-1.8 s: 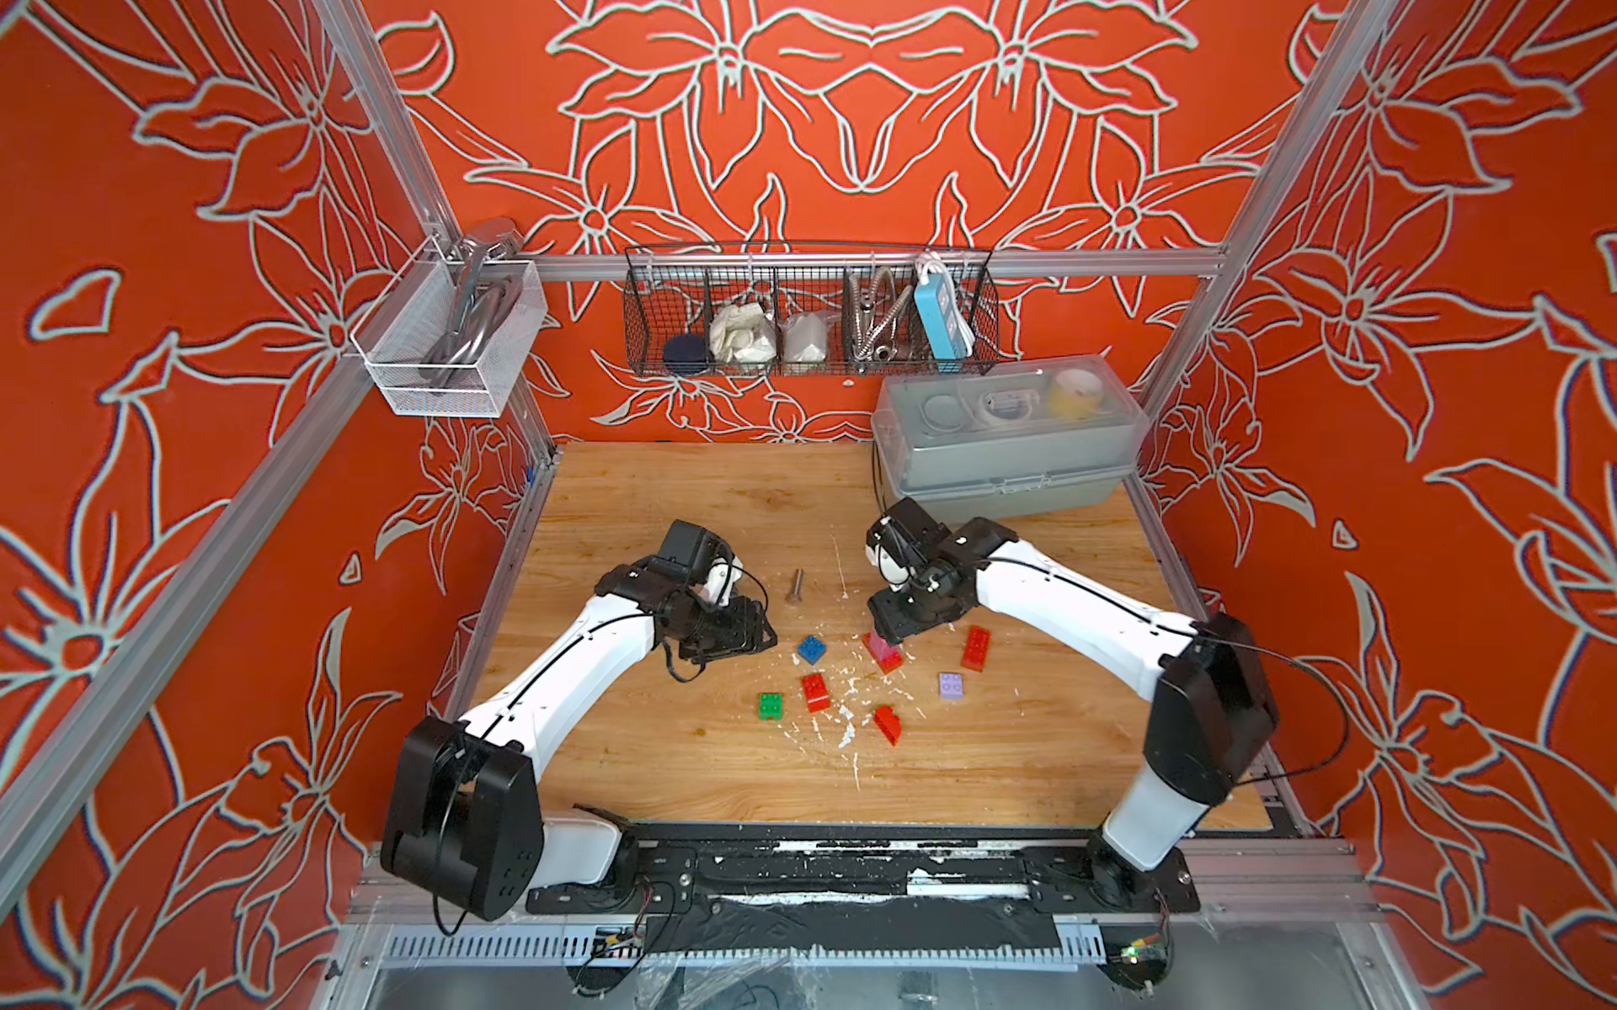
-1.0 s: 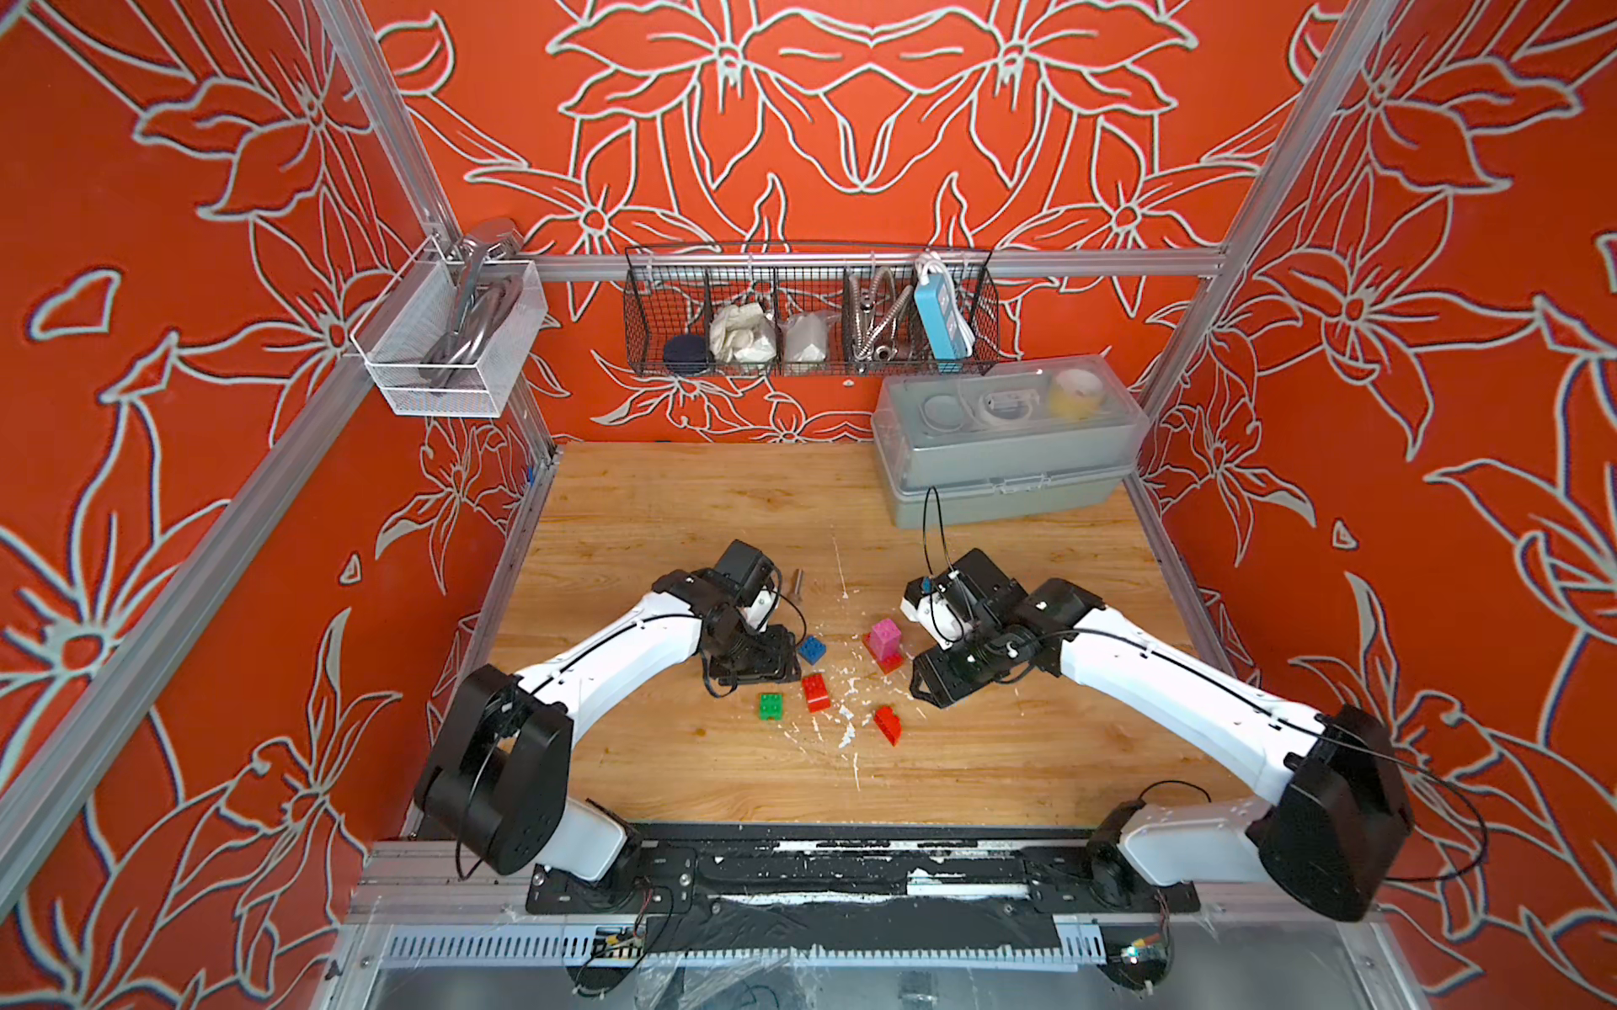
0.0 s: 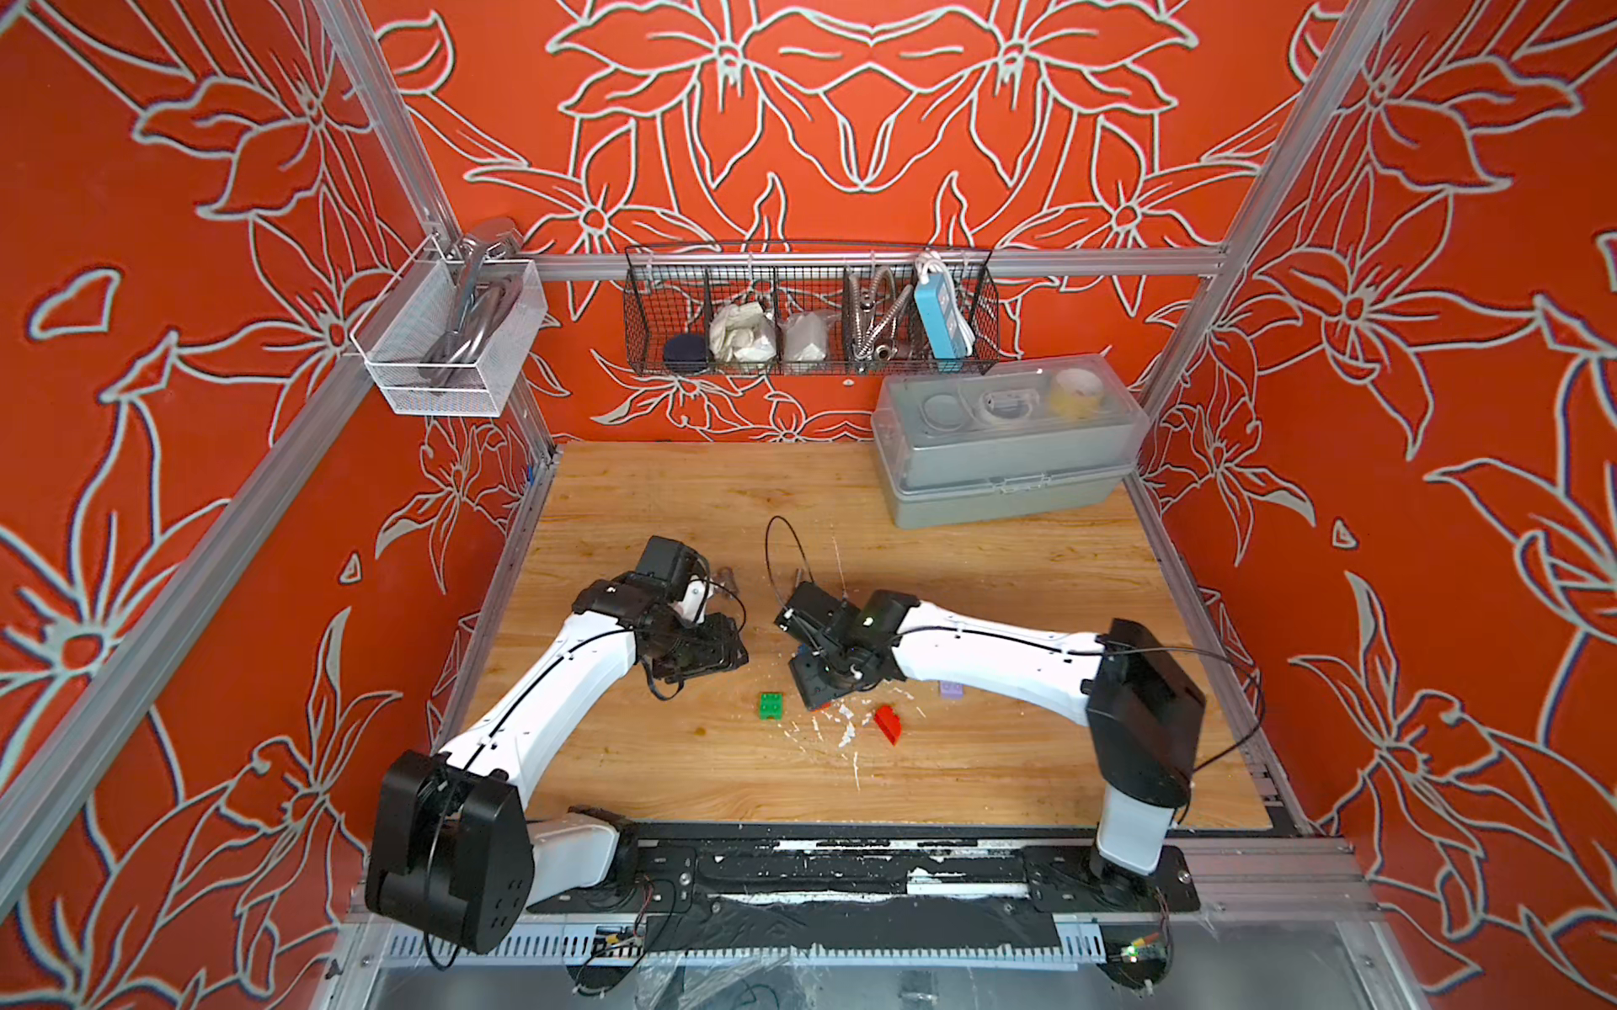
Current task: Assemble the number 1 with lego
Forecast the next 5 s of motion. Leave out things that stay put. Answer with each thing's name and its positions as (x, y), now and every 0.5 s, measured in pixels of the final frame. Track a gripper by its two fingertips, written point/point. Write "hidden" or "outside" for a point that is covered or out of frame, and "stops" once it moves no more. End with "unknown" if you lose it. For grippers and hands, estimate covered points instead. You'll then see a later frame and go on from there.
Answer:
robot's left gripper: (710, 668)/(746, 659) (712, 669)/(748, 659) (714, 668)/(749, 657) (720, 671)/(755, 661) (771, 640)/(805, 632) (799, 614)/(831, 603) stops
robot's right gripper: (804, 687)/(841, 672) (795, 693)/(829, 682) (805, 697)/(826, 690) (830, 652)/(851, 643) (893, 633)/(912, 623) stops

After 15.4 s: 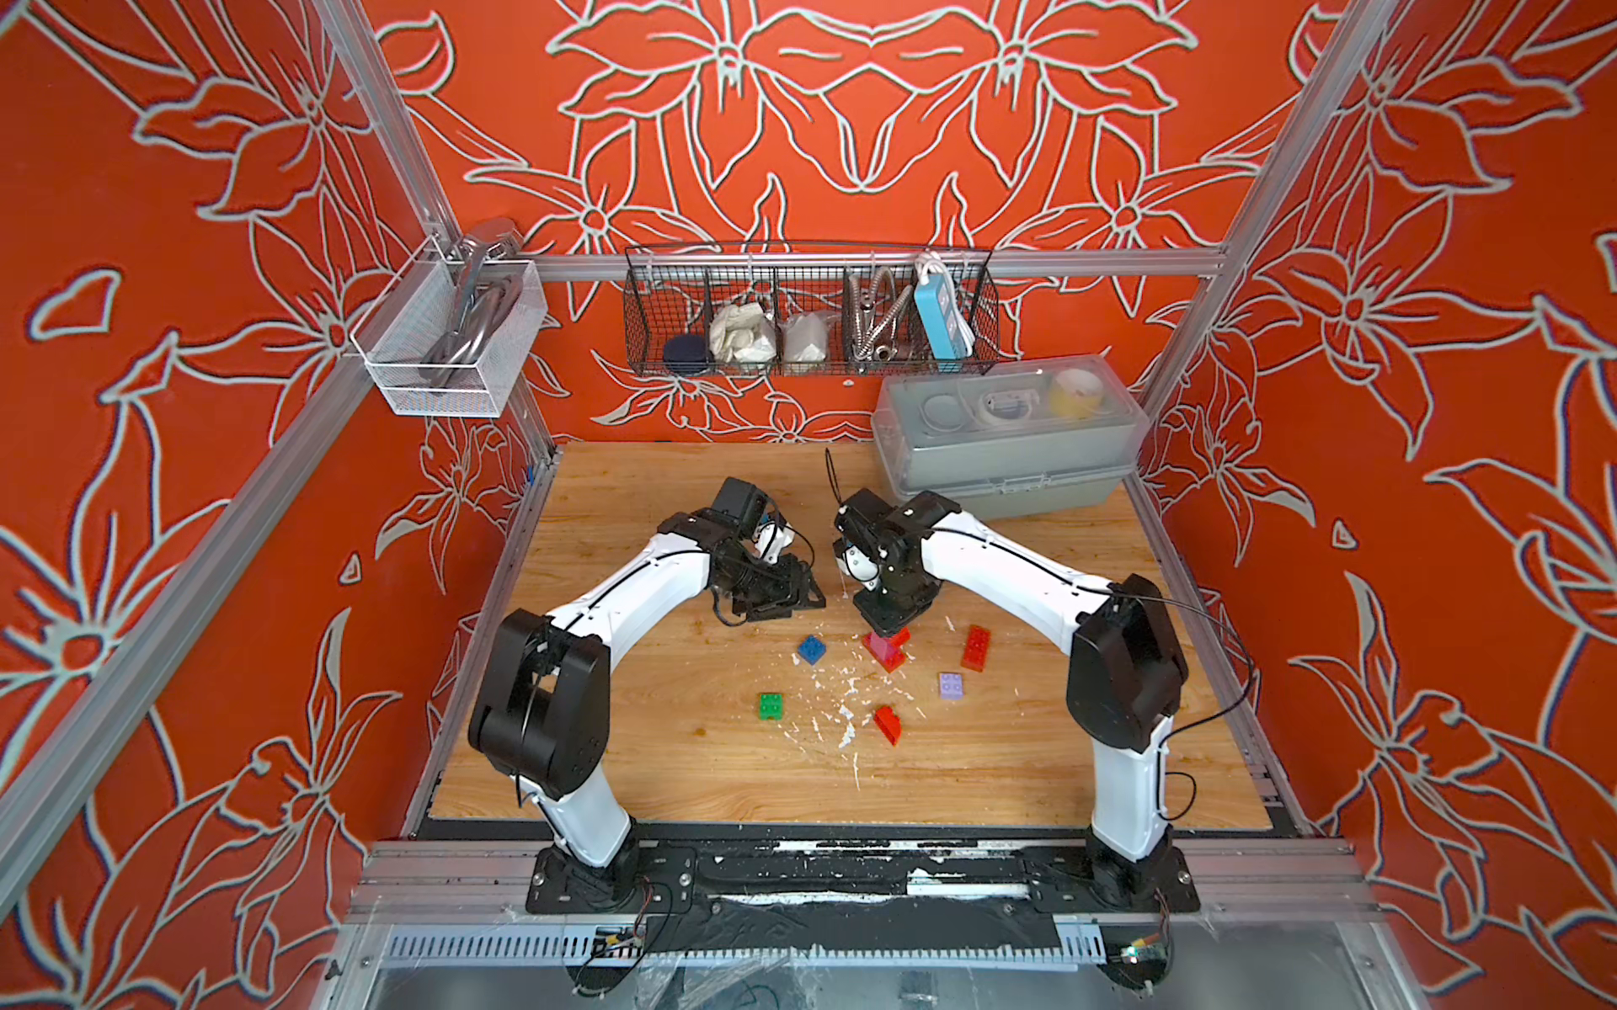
small red lego brick: (894, 634) (889, 639) (922, 606) (953, 593) (947, 593) (945, 596) (948, 599) (950, 601) (950, 601) (950, 601) hidden
pink and red lego stack: (884, 651) (874, 656) (892, 614) (922, 593) stops
robot's left gripper: (794, 612)/(824, 604) (796, 610)/(827, 601) (801, 611)/(831, 603) (804, 610)/(835, 603) (804, 610)/(835, 602) (804, 610)/(835, 603) (804, 611)/(835, 603) (798, 616)/(832, 611) (784, 648)/(820, 644) stops
robot's right gripper: (879, 634)/(895, 622) (874, 634)/(891, 623) (915, 596)/(930, 597) (951, 582)/(963, 590) (947, 582)/(957, 591) (939, 582)/(952, 595) (942, 589)/(959, 606) (988, 604)/(1017, 613) (979, 645)/(1021, 652) (964, 658)/(999, 666) (959, 645)/(989, 652)

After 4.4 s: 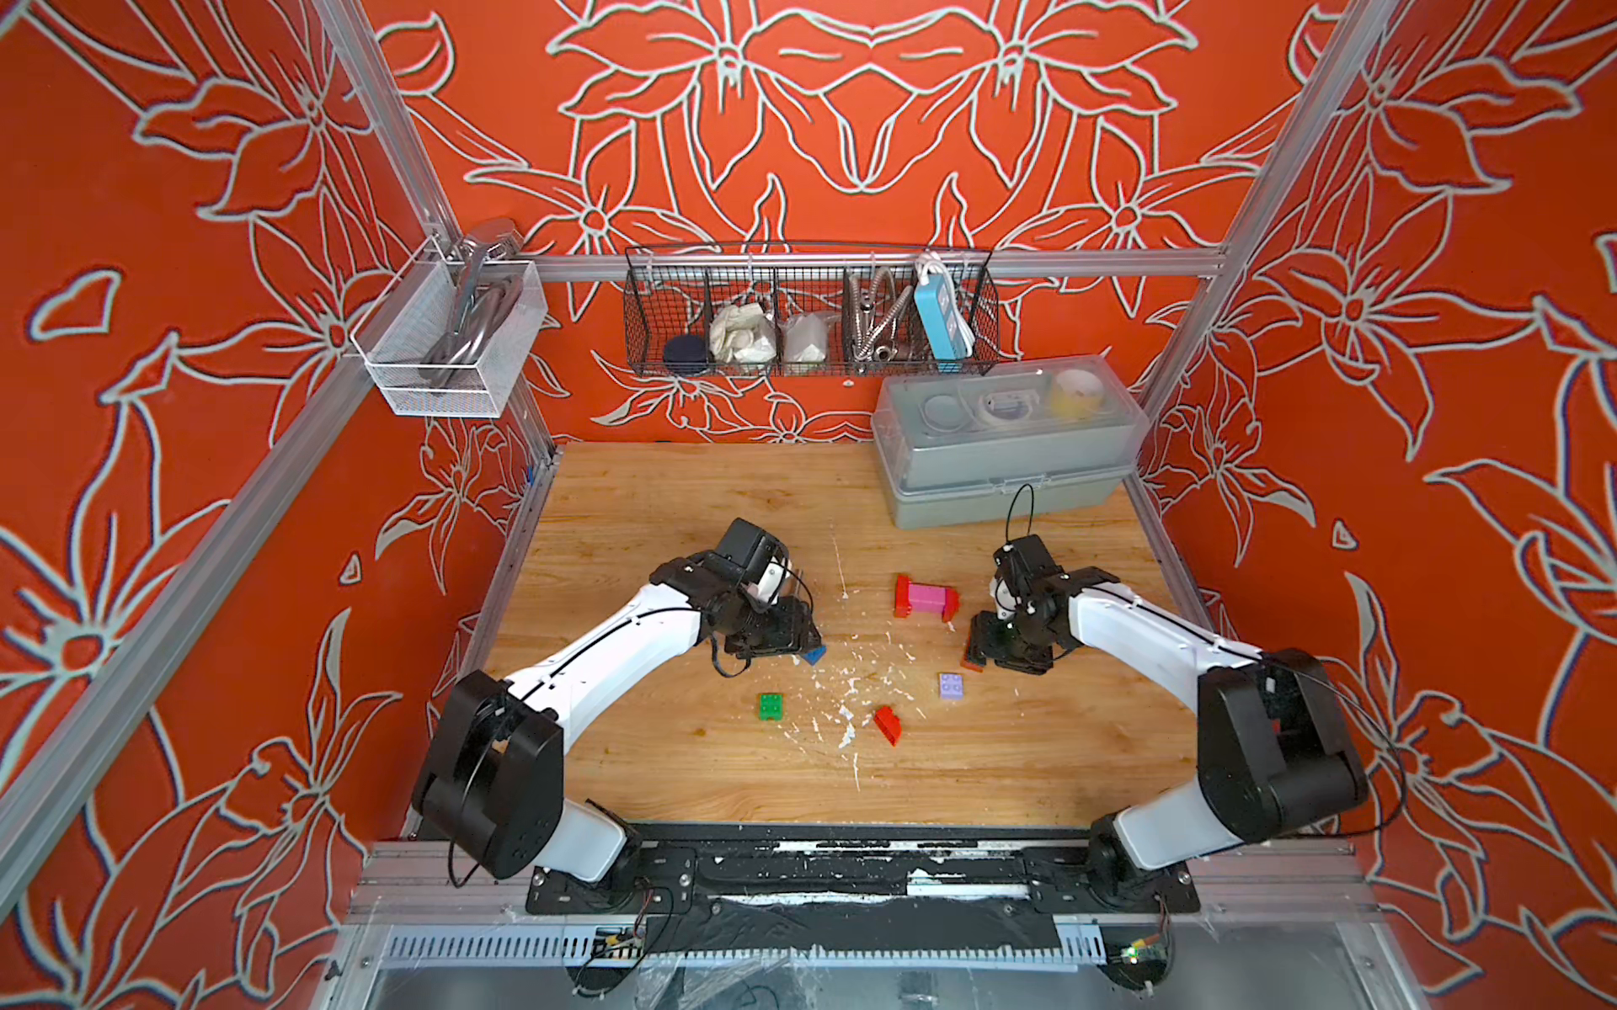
long red lego brick: (975, 649) (970, 647) (964, 644) (922, 630) (891, 647) (872, 656) stops
robot's left gripper: (782, 646)/(819, 642) (783, 649)/(820, 646) (784, 648)/(821, 645) (780, 648)/(816, 642) (766, 644)/(800, 636) (761, 640)/(796, 631) stops
robot's right gripper: (968, 657)/(1003, 663) (958, 645)/(990, 653) (961, 646)/(980, 649) (892, 623)/(908, 615) (863, 656)/(879, 645) (860, 662)/(883, 646) (817, 653)/(846, 630) (802, 652)/(827, 632) (804, 654)/(819, 643) (852, 648)/(869, 638) (863, 649)/(880, 640)

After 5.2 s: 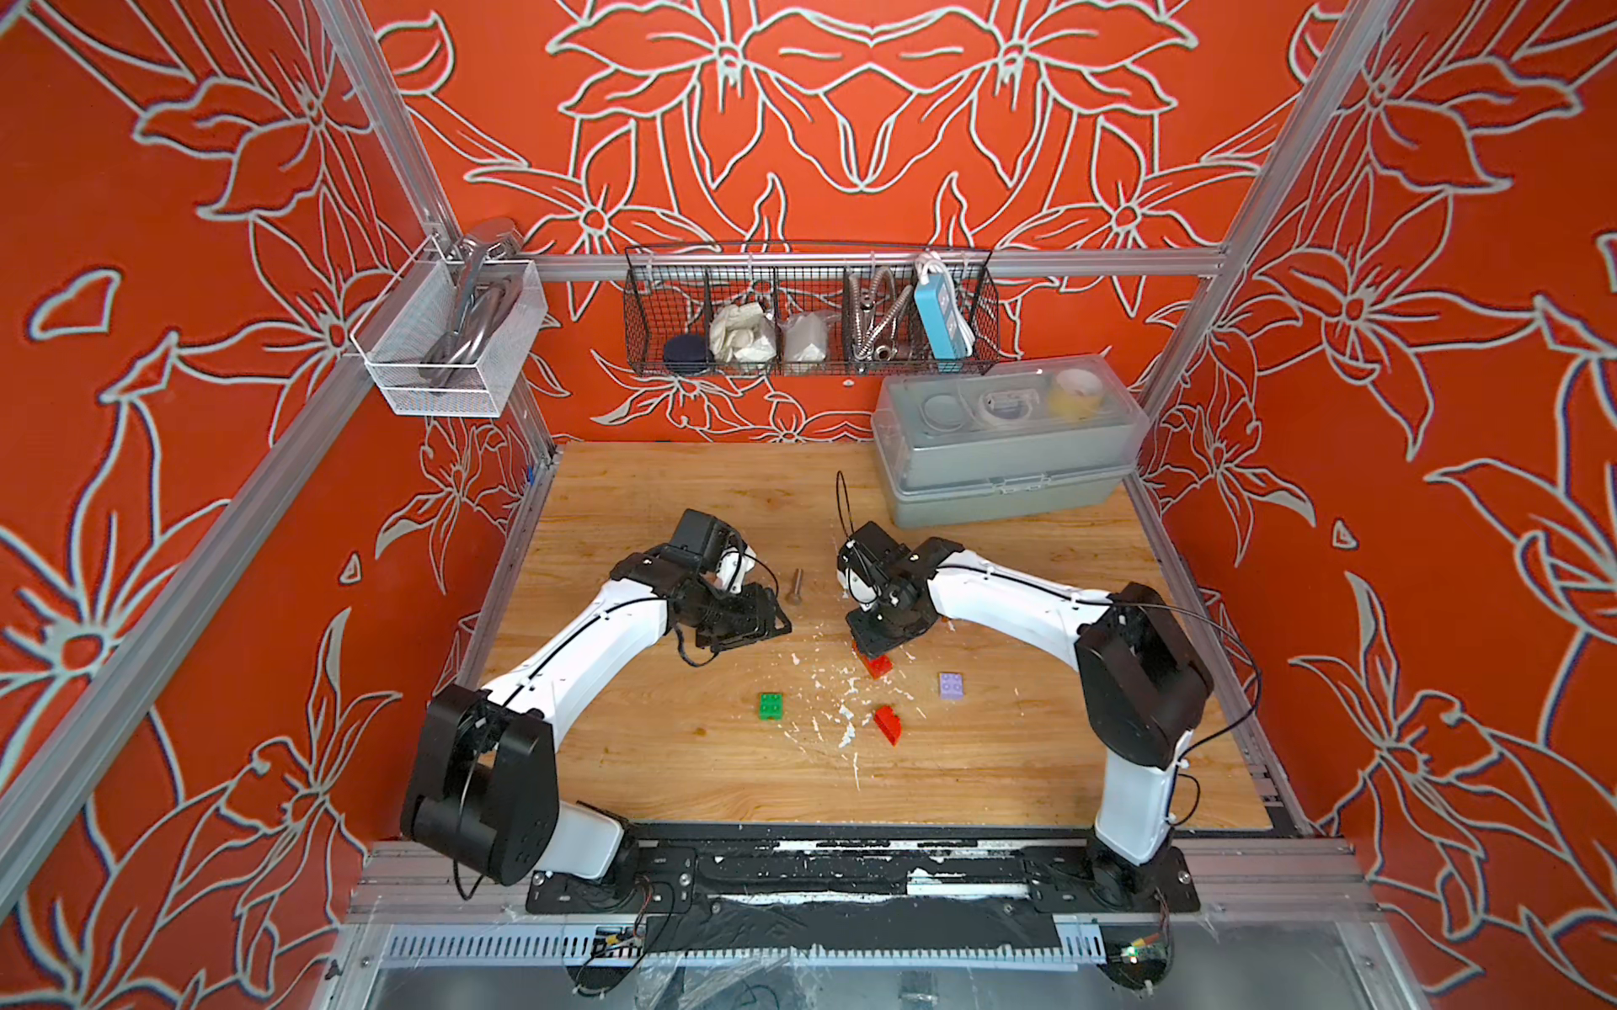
lilac lego brick: (950, 684) (950, 684) (950, 684) (950, 684) (950, 684) hidden hidden (953, 682) (942, 662) (906, 638) (889, 646)
robot's right gripper: (861, 647)/(878, 639) (863, 655)/(880, 647) (861, 654)/(878, 645) (861, 654)/(878, 646) (869, 648)/(901, 635) (938, 693)/(979, 690) (938, 691)/(966, 692) (935, 681)/(967, 680) (941, 677)/(961, 676) (891, 632)/(907, 625) (873, 642)/(887, 635)

